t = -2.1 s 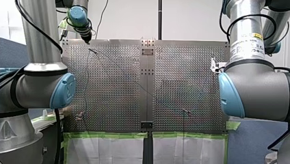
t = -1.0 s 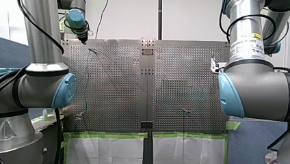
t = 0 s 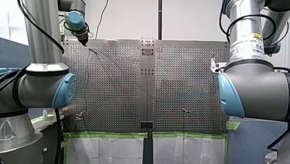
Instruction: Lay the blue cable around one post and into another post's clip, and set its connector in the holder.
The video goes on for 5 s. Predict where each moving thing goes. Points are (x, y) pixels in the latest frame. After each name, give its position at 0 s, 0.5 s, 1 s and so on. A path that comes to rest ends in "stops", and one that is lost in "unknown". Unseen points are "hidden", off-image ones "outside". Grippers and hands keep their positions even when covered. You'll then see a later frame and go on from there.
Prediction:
robot's left gripper: (85, 40) (89, 41) (98, 49) (107, 62) (112, 77) (117, 95) (120, 108) (129, 107) (135, 103) (138, 97) (136, 92)

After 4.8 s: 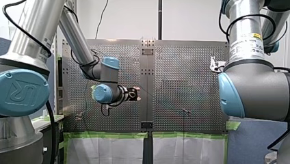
robot's left gripper: (137, 95) (137, 89) (138, 86) (138, 86) (138, 86) (138, 86) (138, 86) (136, 86) (124, 93) (118, 93) (118, 93)

